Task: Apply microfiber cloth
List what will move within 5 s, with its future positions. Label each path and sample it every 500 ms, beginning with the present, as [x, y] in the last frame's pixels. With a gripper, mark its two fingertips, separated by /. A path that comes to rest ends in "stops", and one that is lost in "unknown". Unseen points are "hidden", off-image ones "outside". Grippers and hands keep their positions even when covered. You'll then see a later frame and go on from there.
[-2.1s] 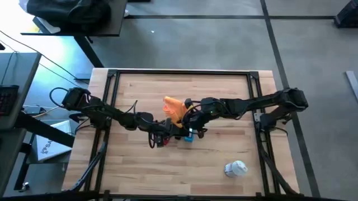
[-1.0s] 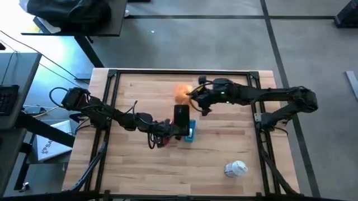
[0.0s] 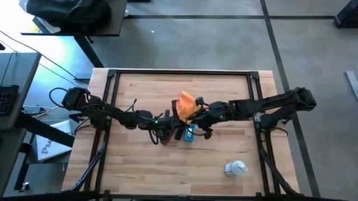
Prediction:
orange microfiber cloth: [187, 107] [196, 159] [208, 118] [217, 109] [226, 121] [235, 133] [234, 130] stops
black smartphone: [180, 113] [168, 99] [164, 98] [160, 99] [156, 103] [152, 107] [149, 113] [138, 120] [124, 124] stops
left gripper: [183, 122]/[182, 124] [169, 102]/[169, 106] [165, 93]/[164, 97] [161, 92]/[160, 96] [158, 97]/[156, 100] [154, 102]/[152, 104] [153, 106]/[149, 108] [143, 112]/[140, 113] [130, 118]/[127, 116] stops
right gripper: [186, 117]/[187, 119] [199, 140]/[200, 142] [211, 110]/[211, 112] [219, 104]/[220, 106] [225, 113]/[226, 115] [230, 123]/[232, 125] [229, 120]/[231, 123] [227, 119]/[229, 121] [225, 119]/[226, 122] stops

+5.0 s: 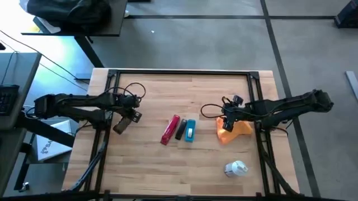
left gripper: [130, 119]/[126, 116] [139, 116]/[133, 117] [149, 113]/[140, 119] [151, 107]/[153, 111] [148, 106]/[149, 111] [145, 107]/[146, 112] [143, 109]/[142, 113] [142, 107]/[142, 110] [142, 106]/[142, 108] stops
right gripper: [224, 119]/[225, 121] [222, 115]/[222, 120] [219, 111]/[218, 120] [225, 109]/[224, 117] [231, 106]/[230, 112] [230, 106]/[229, 110] [228, 112]/[228, 114] [227, 111]/[227, 113] [227, 110]/[227, 112] [226, 110]/[226, 111] [226, 113]/[226, 114]

